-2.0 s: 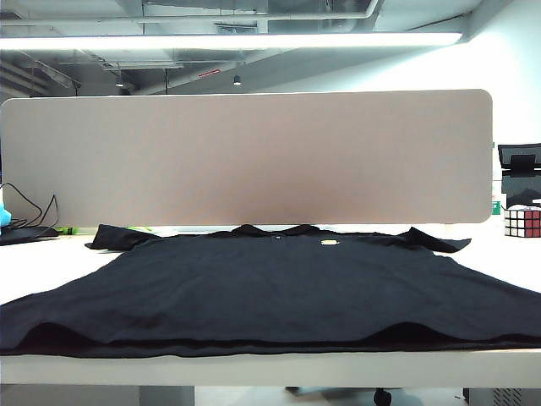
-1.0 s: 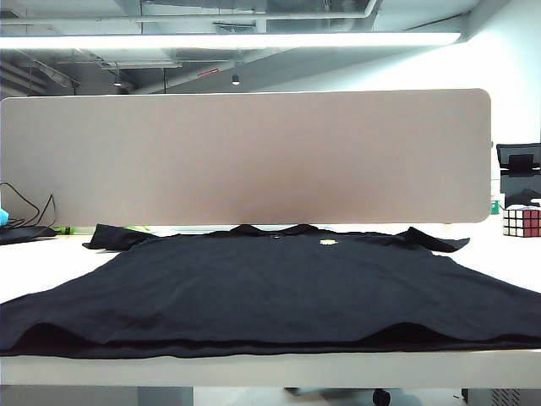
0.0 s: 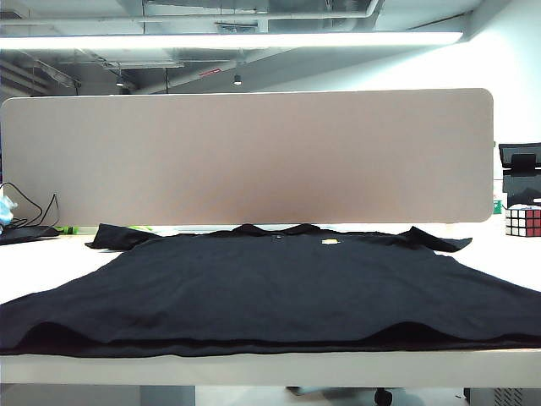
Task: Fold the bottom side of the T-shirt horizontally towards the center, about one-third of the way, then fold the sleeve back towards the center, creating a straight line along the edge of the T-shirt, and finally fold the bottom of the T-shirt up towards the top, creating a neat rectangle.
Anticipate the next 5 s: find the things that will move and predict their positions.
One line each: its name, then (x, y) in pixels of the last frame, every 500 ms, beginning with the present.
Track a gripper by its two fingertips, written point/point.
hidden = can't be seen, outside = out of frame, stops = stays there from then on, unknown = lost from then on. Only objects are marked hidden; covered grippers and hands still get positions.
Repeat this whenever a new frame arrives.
black polo T-shirt: (272, 293) (272, 293) (272, 293) (272, 293) (272, 293) (272, 293) (272, 293) (272, 293) (275, 295) (267, 267) (257, 283)
robot's left gripper: outside/(0, 226) outside outside outside outside outside outside outside/(4, 312) (0, 253)/(6, 248) outside outside

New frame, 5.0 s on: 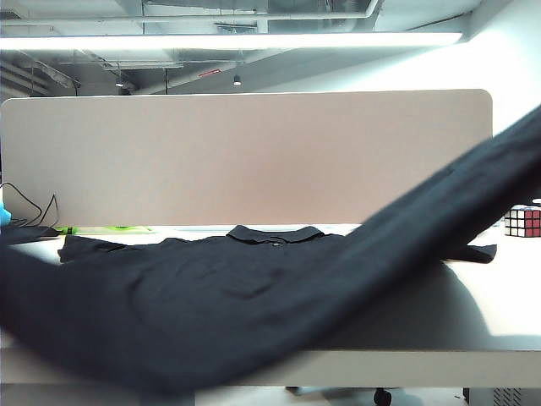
black polo T-shirt: (256, 285) (265, 293) (274, 296) (266, 292) (266, 291) (270, 290) (278, 289) (298, 241) (287, 242) (280, 253) (279, 255)
robot's left gripper: outside (15, 131)/(19, 125) outside/(5, 240) outside/(13, 292) outside/(57, 342) (15, 394)/(52, 372) (50, 373)/(58, 368) (67, 193)/(73, 187) (109, 193)/(112, 189) (110, 232)/(128, 215) (45, 216)/(65, 201)
robot's right gripper: outside (520, 93)/(523, 94) (500, 105)/(502, 108) (512, 63)/(515, 65) (510, 59)/(513, 61) (510, 59)/(513, 61) (510, 59)/(513, 61) (491, 52)/(493, 54) (418, 137)/(420, 138) (401, 174)/(424, 187) (451, 178)/(479, 189)

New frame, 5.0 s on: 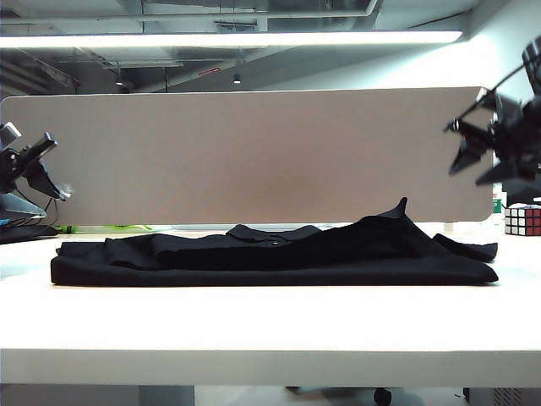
black polo T-shirt: (279, 255) (279, 255) (279, 255) (279, 254) (279, 253) (278, 249) (265, 256) (267, 259) (267, 259) (265, 259) (259, 262)
robot's left gripper: (44, 214)/(64, 199) (45, 254)/(76, 230) (68, 257)/(95, 233) (92, 249)/(103, 240) (104, 236)/(107, 233) (172, 175)/(174, 173) (201, 233)/(227, 209) (71, 249)/(110, 211) (53, 284)/(92, 250) (75, 280)/(113, 249) (103, 271)/(107, 268)
robot's right gripper: (449, 171)/(477, 181) (469, 228)/(498, 240) (474, 238)/(503, 251) (465, 249)/(468, 250) (454, 239)/(455, 240) (374, 167)/(375, 168) (296, 184)/(328, 208) (374, 143)/(418, 176) (454, 250)/(510, 283) (421, 248)/(465, 280) (429, 270)/(432, 273)

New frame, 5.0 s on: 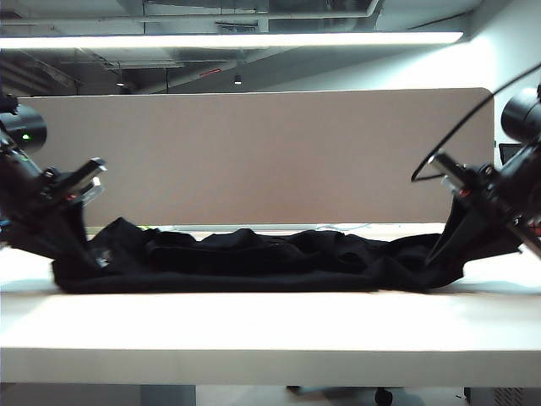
black polo T-shirt: (258, 262) (252, 245) (276, 196) (269, 233) (272, 244) stops
robot's left gripper: (97, 273)/(101, 271) (31, 232)/(36, 228) (124, 136)/(126, 133) (138, 204)/(143, 200) (124, 156)/(130, 148) (88, 122)/(91, 118) (3, 95)/(7, 93) outside outside outside outside
robot's right gripper: (429, 268)/(432, 270) (467, 152)/(470, 154) (426, 143)/(429, 145) (394, 188)/(404, 197) (413, 133)/(429, 155) (436, 69)/(438, 71) (526, 58)/(528, 59) outside outside outside outside

